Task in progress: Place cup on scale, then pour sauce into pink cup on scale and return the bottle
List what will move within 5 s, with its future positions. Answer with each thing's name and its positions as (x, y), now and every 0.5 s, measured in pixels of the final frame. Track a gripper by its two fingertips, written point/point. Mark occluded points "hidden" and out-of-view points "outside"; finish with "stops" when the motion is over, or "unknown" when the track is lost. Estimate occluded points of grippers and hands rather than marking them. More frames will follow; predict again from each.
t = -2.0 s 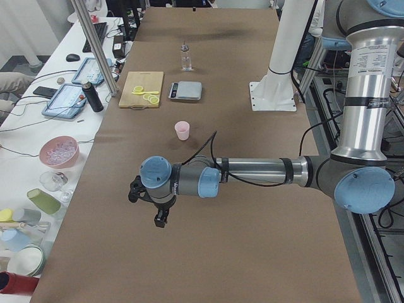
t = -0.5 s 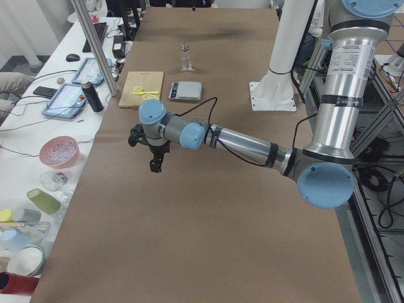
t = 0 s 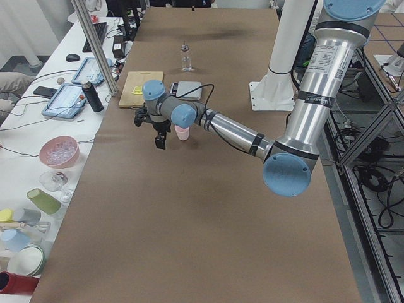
pink plastic cup: (182, 130) (182, 130) (182, 130) (182, 130) (182, 130) (182, 130) (182, 130) (182, 130) (182, 123) (181, 111) (181, 100)
robot's left gripper: (163, 149)/(169, 134) (168, 138)/(172, 123) (172, 135)/(175, 120) (171, 136)/(174, 122) (173, 139)/(176, 126) (175, 140)/(179, 127) (177, 139)/(180, 127) (180, 139)/(182, 130) (181, 133)/(181, 133) (180, 123)/(180, 123) (180, 99)/(180, 99)

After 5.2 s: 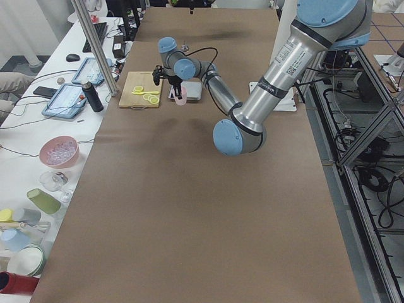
pink plastic cup: (181, 96) (185, 88) (189, 80) (192, 75) (189, 78) (189, 81) stops
robot's left gripper: (183, 94)/(183, 93) (193, 80)/(192, 79) (195, 76)/(195, 75) (193, 78)/(193, 78) (190, 81)/(190, 80) (190, 84)/(190, 84) (188, 82)/(188, 78) (183, 85)/(182, 73) (173, 99)/(175, 87) (166, 108)/(170, 96) (164, 111)/(169, 99)
robot's right gripper: (192, 14)/(191, 9) (193, 15)/(192, 9) (193, 16)/(192, 10) (193, 16)/(192, 11) (193, 17)/(192, 11) (193, 16)/(192, 11) (193, 17)/(192, 11) (193, 17)/(192, 12) (194, 22)/(191, 17) (194, 27)/(191, 23) (195, 31)/(190, 27)

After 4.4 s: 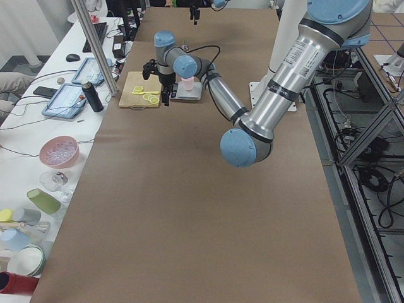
robot's right gripper: (195, 24)/(191, 20) (195, 31)/(190, 27) (195, 36)/(189, 31) (197, 42)/(190, 36) (202, 49)/(195, 43) (201, 51)/(195, 45) (199, 55)/(193, 49) (198, 55)/(192, 49) (195, 57)/(190, 50) stops

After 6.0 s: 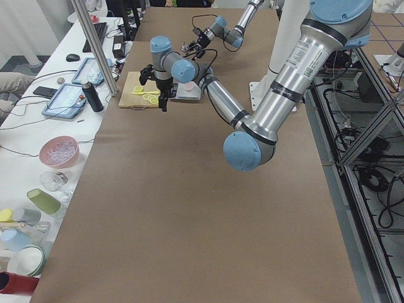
clear glass sauce bottle with metal spout: (186, 58) (186, 58) (186, 58) (186, 58) (186, 58) (186, 58) (186, 58) (186, 58) (186, 56) (185, 53) (185, 49)
robot's right gripper: (190, 59)/(184, 54) (188, 58)/(183, 52) (187, 60)/(182, 54) (186, 61)/(181, 55) (186, 62)/(181, 56) (185, 63)/(180, 57) (185, 63)/(181, 58) (184, 63)/(181, 58) (184, 62)/(180, 57) (183, 59)/(179, 54) (181, 56)/(178, 51)

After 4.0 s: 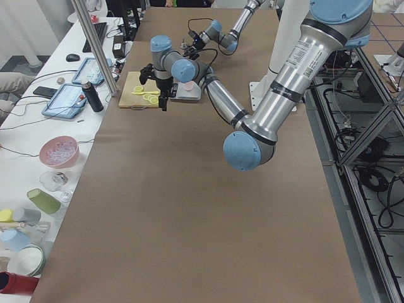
clear glass sauce bottle with metal spout: (186, 57) (186, 53) (185, 49) (185, 46) (186, 44) (187, 44) (187, 45) (188, 47) (188, 48) stops
robot's left gripper: (164, 111)/(169, 98) (164, 111)/(169, 98) (164, 111)/(169, 99) (164, 112)/(169, 99) (164, 116)/(169, 104) (160, 131)/(168, 118) (160, 150)/(170, 136) (161, 164)/(172, 150) (158, 173)/(170, 159) (156, 178)/(169, 163) (157, 181)/(170, 166)
robot's right gripper: (184, 62)/(180, 57) (183, 59)/(179, 54) (182, 57)/(178, 51) (183, 50)/(178, 43) (184, 46)/(180, 38) (186, 49)/(181, 41) (188, 48)/(182, 40) (188, 49)/(183, 41) (187, 53)/(181, 45) stops

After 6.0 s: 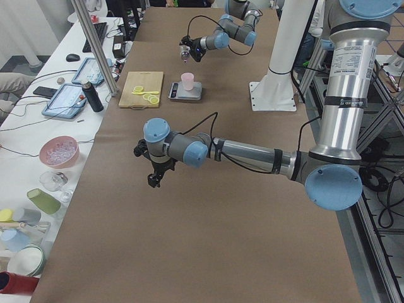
clear glass sauce bottle with metal spout: (184, 52) (185, 52) (186, 51) (187, 51) (188, 49) (190, 47) (190, 45) (188, 44) (188, 45) stops
robot's right gripper: (185, 50)/(179, 43) (184, 48)/(178, 41) (185, 47)/(179, 40) (186, 49)/(180, 41) (187, 54)/(182, 45) (188, 50)/(183, 41) (190, 52)/(185, 44) (188, 50)/(184, 43) (185, 49)/(183, 43) (187, 52)/(184, 47) (187, 53)/(185, 48)

